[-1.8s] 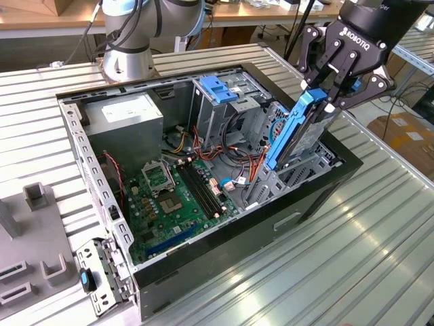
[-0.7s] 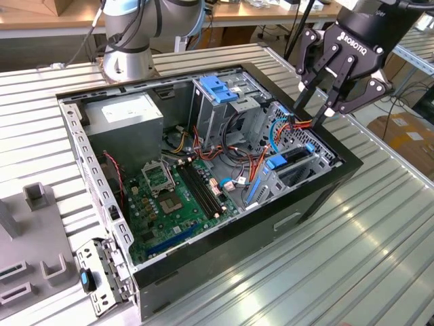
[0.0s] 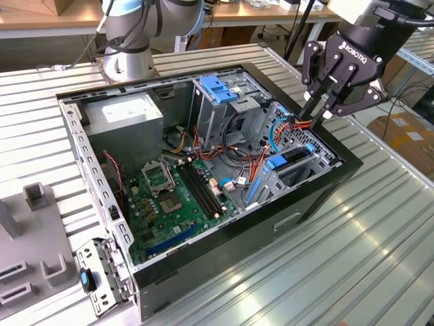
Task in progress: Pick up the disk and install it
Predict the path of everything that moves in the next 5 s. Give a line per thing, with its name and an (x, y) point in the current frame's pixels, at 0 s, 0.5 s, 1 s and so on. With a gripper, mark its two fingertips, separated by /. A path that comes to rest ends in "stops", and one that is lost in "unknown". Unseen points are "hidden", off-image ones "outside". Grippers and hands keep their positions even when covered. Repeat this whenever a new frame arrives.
gripper: (303, 114)/(315, 125) (307, 123)/(308, 124) (308, 126)/(309, 126) (309, 127)/(309, 127) (309, 128)/(310, 129) (309, 130)/(309, 130) (318, 125)/(318, 125) (320, 121)/(321, 122) (323, 116)/(324, 116) stops

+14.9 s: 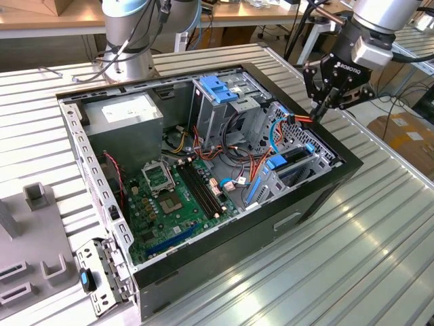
black power cable connector: (314, 120) (312, 120) (311, 121) (310, 122) (308, 123) (306, 125) (305, 125) (304, 126) (302, 128) stops
gripper: (313, 116)/(317, 118) (312, 117)/(316, 118) (311, 118)/(314, 119) (310, 118)/(313, 119) (308, 119)/(311, 121) (306, 121)/(309, 123) (306, 121)/(309, 123) (305, 122)/(308, 124) (303, 124)/(306, 126) stops

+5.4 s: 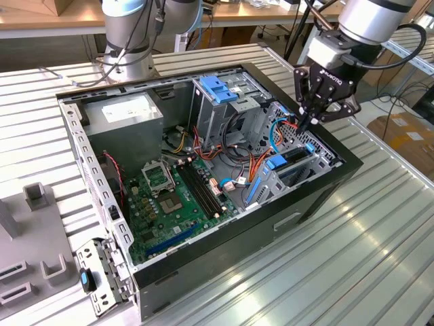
black power cable connector: (300, 130) (301, 133) (301, 136) (301, 140) (302, 145) (300, 146) stops
gripper: (302, 125)/(305, 127) (302, 126)/(305, 128) (304, 131)/(307, 134) (303, 135)/(306, 138) (304, 140)/(307, 143) (303, 141)/(306, 143) (302, 142)/(304, 144) stops

